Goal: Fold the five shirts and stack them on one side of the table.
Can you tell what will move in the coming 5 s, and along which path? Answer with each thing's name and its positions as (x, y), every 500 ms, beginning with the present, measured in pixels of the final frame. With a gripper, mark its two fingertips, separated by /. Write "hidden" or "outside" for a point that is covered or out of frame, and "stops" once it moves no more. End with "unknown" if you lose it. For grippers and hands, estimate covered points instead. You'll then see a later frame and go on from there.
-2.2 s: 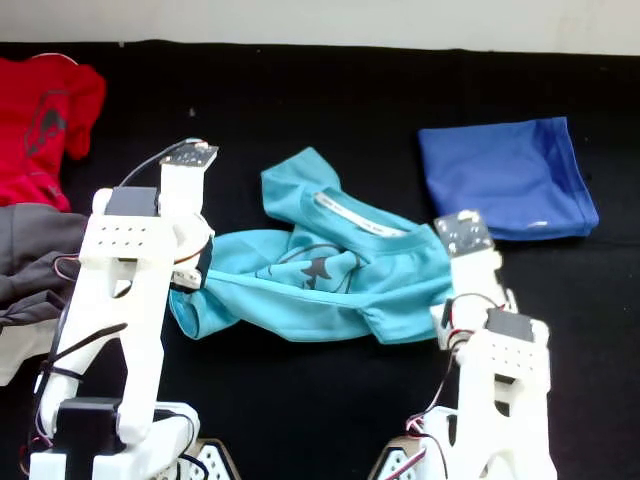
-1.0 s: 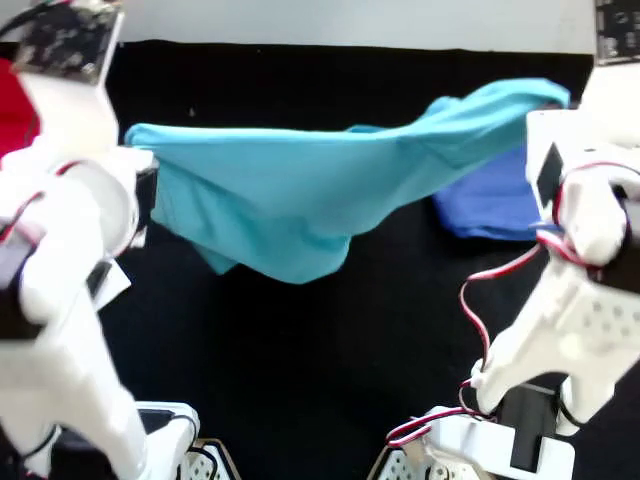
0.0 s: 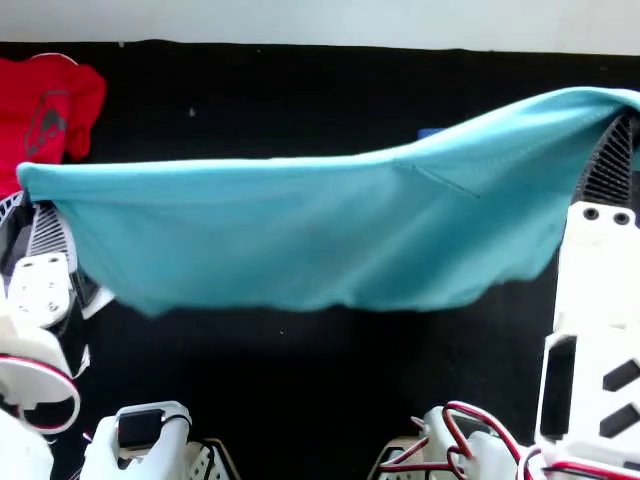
turquoise shirt: (345, 220) (345, 250) (365, 285) (355, 285) (365, 252) (340, 232) (315, 212) (303, 206) (299, 233) (282, 219) (277, 218)
left gripper: (27, 182)/(37, 182) (42, 200)/(53, 200) (38, 258)/(50, 259) (64, 241)/(76, 242) (30, 252)/(43, 254) (67, 200)/(78, 202) (105, 148)/(114, 150) (117, 126)/(126, 127) (134, 164)/(143, 165) (77, 155)/(86, 156) (23, 182)/(29, 183)
right gripper: (628, 110)/(638, 110) (638, 152)/(638, 153) (638, 205)/(638, 207) (638, 128)/(638, 130) (638, 150)/(638, 152) (565, 90)/(570, 91) (489, 29)/(500, 29) (447, 34)/(457, 34) (422, 102)/(431, 102) (420, 80)/(430, 79) (481, 66)/(497, 64)

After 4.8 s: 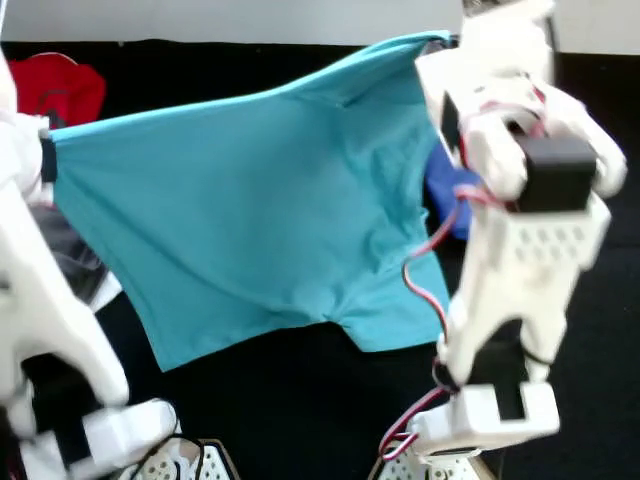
turquoise shirt: (268, 202) (290, 242) (282, 224) (275, 205) (272, 198) (282, 246) (288, 256) (293, 265) (296, 269) stops
left gripper: (39, 148)/(48, 149) (0, 234)/(0, 234) (43, 187)/(47, 188) (86, 140)/(95, 141) (83, 120)/(92, 121) (117, 188)/(125, 189) (124, 237)/(132, 239) (131, 282)/(139, 284) (136, 306)/(144, 308) (139, 320)/(148, 322) (134, 291)/(150, 294)
right gripper: (442, 40)/(454, 39) (540, 106)/(561, 102) (481, 68)/(497, 65) (421, 30)/(432, 29) (412, 27)/(423, 26) (391, 142)/(400, 141) (399, 192)/(408, 191) (408, 239)/(417, 238) (417, 272)/(426, 271) (424, 293)/(435, 292) (420, 262)/(438, 261)

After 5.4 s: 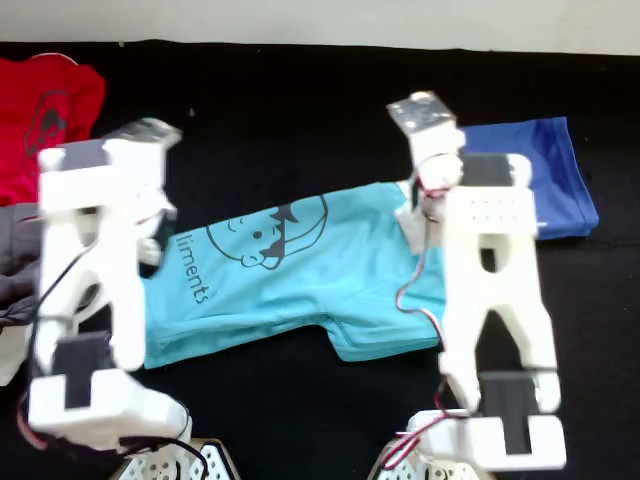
turquoise shirt: (298, 271) (294, 264) (291, 256) stops
left gripper: (130, 267)/(151, 272) (141, 242)/(157, 246) (153, 218)/(163, 219) (151, 239)/(159, 240) (145, 272)/(154, 274) (141, 298)/(149, 300) stops
right gripper: (416, 238)/(440, 236) (406, 217)/(423, 215) (395, 196)/(405, 194) (390, 219)/(400, 216) (387, 252)/(396, 250) (378, 287)/(388, 284) (360, 314)/(369, 310) (359, 319)/(368, 315) (353, 323)/(362, 319) stops

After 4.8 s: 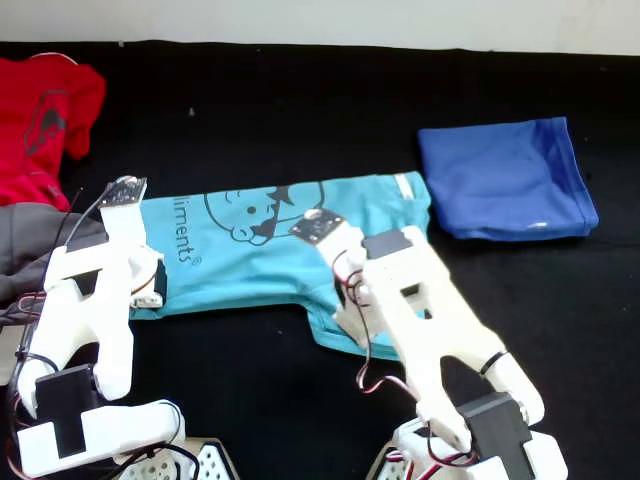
right gripper: (355, 326)/(364, 322) (341, 325)/(350, 321) (327, 324)/(336, 320) (322, 324)/(330, 319) (322, 324)/(330, 319) (320, 319)/(328, 314) (309, 317)/(317, 312) (301, 327)/(309, 322) (319, 303)/(328, 297) (368, 255)/(377, 251) (404, 220)/(413, 218)

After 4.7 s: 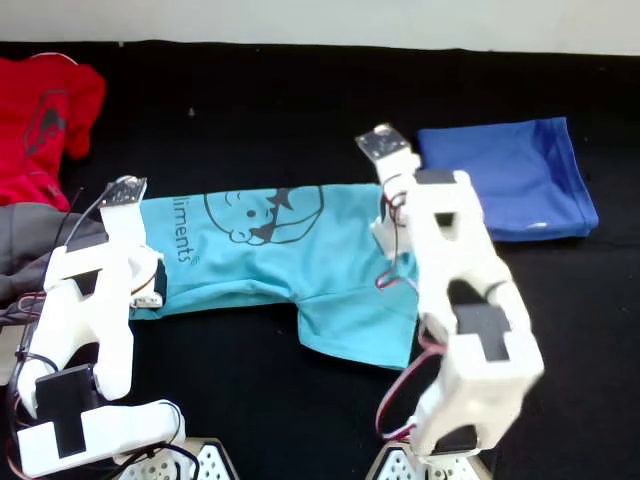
turquoise shirt: (286, 260) (290, 254) (290, 254) (290, 254) (290, 254) (290, 254) (287, 253) (275, 243) stops
right gripper: (390, 240)/(399, 237) (414, 207)/(423, 205) (385, 225)/(401, 221) (366, 305)/(387, 297) (365, 342)/(389, 333) (371, 340)/(387, 333) (378, 319)/(386, 315) (389, 247)/(397, 244) (386, 214)/(400, 211) (383, 181)/(403, 178) (387, 242)/(402, 239)

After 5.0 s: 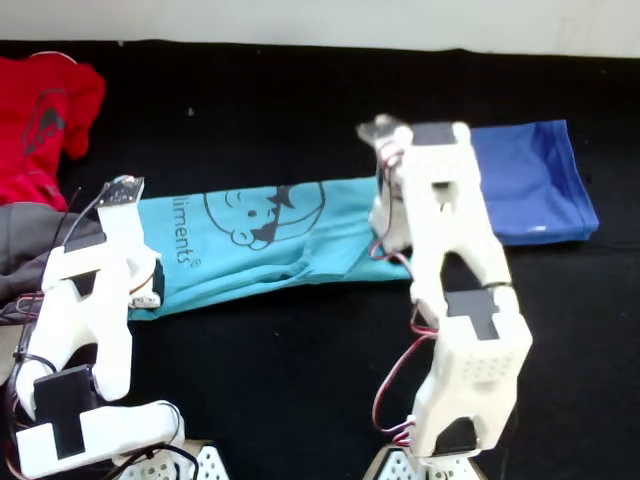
turquoise shirt: (272, 242) (272, 242) (272, 242) (272, 242) (272, 242) (272, 242) (272, 242) (272, 242) (271, 242) (264, 244) (217, 252)
white shirt: (42, 315) (42, 315) (42, 315) (42, 315) (40, 311) (22, 296) (3, 282) stops
left gripper: (140, 298)/(148, 300) (140, 298)/(148, 300) (140, 298)/(148, 300) (135, 296)/(143, 298) (62, 281)/(70, 280) (31, 286)/(35, 283) (0, 290)/(0, 285) (66, 266)/(79, 264) (111, 256)/(128, 255) (119, 265)/(127, 264) (62, 268)/(69, 265)
right gripper: (387, 242)/(402, 239) (332, 241)/(341, 238) (330, 219)/(339, 216) (340, 219)/(349, 216) (358, 232)/(367, 229) (404, 271)/(412, 270) (449, 310)/(458, 311) (479, 326)/(488, 328) (496, 336)/(505, 339) (495, 340)/(504, 343) (490, 347)/(499, 350)

